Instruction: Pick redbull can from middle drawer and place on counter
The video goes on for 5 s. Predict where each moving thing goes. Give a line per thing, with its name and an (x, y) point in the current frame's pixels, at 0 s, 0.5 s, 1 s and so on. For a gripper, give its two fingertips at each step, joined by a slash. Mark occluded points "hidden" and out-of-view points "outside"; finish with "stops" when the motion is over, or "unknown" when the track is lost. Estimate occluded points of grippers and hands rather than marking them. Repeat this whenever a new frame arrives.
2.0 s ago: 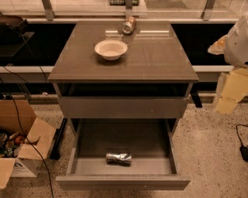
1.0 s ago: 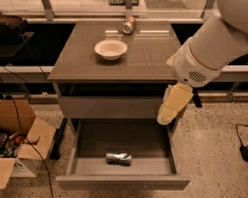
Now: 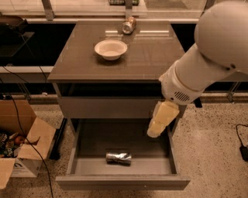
robot gripper with yellow fingers: (152, 135)/(160, 79) (151, 140)/(158, 87) (148, 147)/(153, 95) (140, 150)/(143, 102) (135, 152)/(139, 107) (130, 153)/(138, 110) (122, 154)/(133, 116) (118, 155)/(128, 121) (115, 159)/(126, 128) (114, 163)/(125, 134) (115, 166)/(126, 139)

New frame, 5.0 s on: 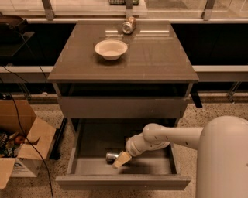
silver Red Bull can: (119, 158) (118, 158) (118, 159) (118, 150) (121, 133) (130, 103) (136, 70) (139, 66) (141, 55) (147, 52) (152, 49)
robot gripper with yellow fingers: (115, 166)/(126, 139) (114, 165)/(122, 147) (115, 160)/(119, 152) (115, 151)/(119, 143) (118, 135)/(122, 127) (128, 107)/(130, 96) (134, 75)/(137, 61) (136, 71)/(138, 57) (138, 59)/(141, 45) (144, 55)/(146, 43) (149, 51)/(152, 41)

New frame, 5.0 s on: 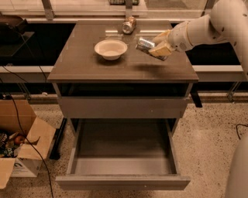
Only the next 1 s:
silver Red Bull can: (152, 49) (156, 52) (160, 56)
robot gripper with yellow fingers: (149, 51)/(152, 41) (153, 54)/(156, 44) (156, 57)/(159, 48)

